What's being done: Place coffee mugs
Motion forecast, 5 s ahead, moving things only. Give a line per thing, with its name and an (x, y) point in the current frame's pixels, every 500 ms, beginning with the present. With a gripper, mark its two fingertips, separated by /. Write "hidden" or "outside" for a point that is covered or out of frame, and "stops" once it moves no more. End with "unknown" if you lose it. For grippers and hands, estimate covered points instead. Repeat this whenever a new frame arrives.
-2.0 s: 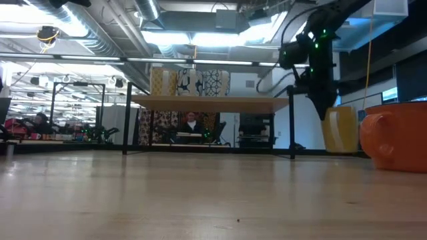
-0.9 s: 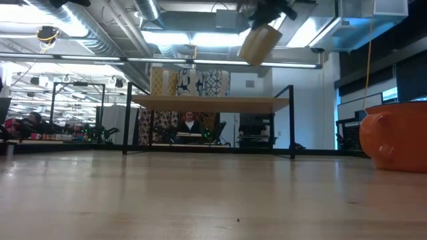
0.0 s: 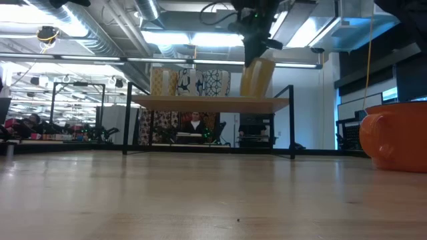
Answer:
yellow mug with white handle: (257, 79) (254, 80) (251, 81) (248, 81) (247, 81) (247, 81) (250, 81) (250, 71) (229, 53) (187, 44) (167, 99)
robot's right gripper: (247, 68)/(247, 68) (244, 71)/(244, 71) (239, 73)/(240, 74) (236, 73)/(243, 75) (233, 71)/(240, 73) (234, 62)/(241, 64) (237, 76)/(242, 77) (242, 57)/(242, 57) (211, 25)/(211, 25) (178, 20)/(178, 20) (154, 70)/(154, 70)

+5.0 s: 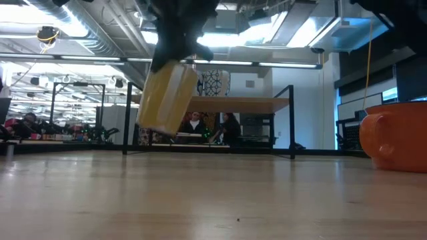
yellow mug with white handle: (167, 99) (167, 120) (159, 126) (157, 126) (157, 126) (156, 126) (157, 126) (150, 104) (138, 71) (155, 71) (158, 71)
robot's left gripper: (94, 1)/outside (93, 1)/outside outside (119, 13)/(119, 6) (94, 27)/(93, 19) (90, 27)/(89, 19) (88, 28)/(86, 19) (82, 4)/outside outside stops
robot's right gripper: (154, 70)/(154, 70) (152, 100)/(152, 100) (140, 66)/(153, 74) (190, 40)/(194, 48) (185, 86)/(189, 96) (164, 117)/(172, 122) (142, 115)/(146, 117) (130, 96)/(130, 96) (111, 35)/(111, 35) (136, 47)/(136, 48) (136, 53)/(136, 53)

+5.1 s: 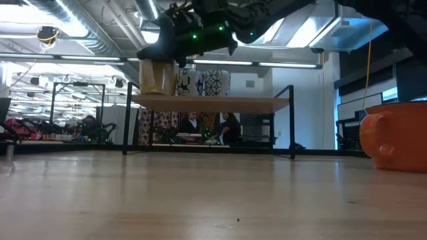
red-orange mug: (402, 137) (402, 137) (402, 137) (402, 137) (402, 137) (402, 137) (402, 137) (395, 137) (385, 136) (332, 110) (268, 79)
robot's right gripper: (138, 54)/(138, 54) (138, 59)/(139, 60) (139, 66)/(143, 69) (155, 63)/(159, 67) (200, 12)/(203, 27) (306, 31)/(315, 40) (371, 86)/(388, 87) (358, 121)/(376, 122) (356, 130)/(358, 130) (280, 95)/(280, 95) (228, 58)/(228, 58)

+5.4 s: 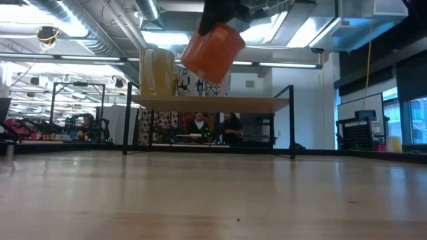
red-orange mug: (212, 51) (229, 93) (242, 124) (245, 131) (246, 133) (246, 133) (244, 133) (240, 131) (225, 113) (209, 91) (193, 71)
robot's right gripper: (202, 35)/(202, 35) (213, 71)/(213, 71) (226, 110)/(226, 110) (221, 94)/(231, 100) (250, 61)/(268, 65) (265, 108)/(285, 115) (256, 128)/(275, 132) (254, 134)/(260, 135) (216, 61)/(222, 63) (204, 51)/(209, 52) (196, 70)/(201, 71)

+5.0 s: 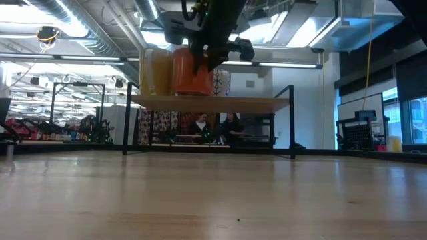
robot's right gripper: (196, 69)/(201, 71) (193, 77)/(197, 78) (182, 73)/(196, 78) (173, 69)/(187, 75) (176, 64)/(191, 68) (180, 52)/(195, 57) outside outside outside outside outside

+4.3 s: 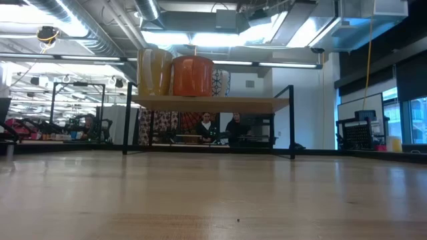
wide amber mug: hidden hidden hidden (377, 99) (318, 79) (259, 59) (245, 72) (237, 77) (233, 77) stops
robot's right gripper: outside outside outside (341, 73)/(341, 73) (249, 34)/(250, 34) (239, 45)/(239, 45) (236, 70)/(236, 71) (226, 73)/(227, 73) (222, 74)/(224, 75) (217, 73)/(222, 75) (223, 75)/(227, 76)

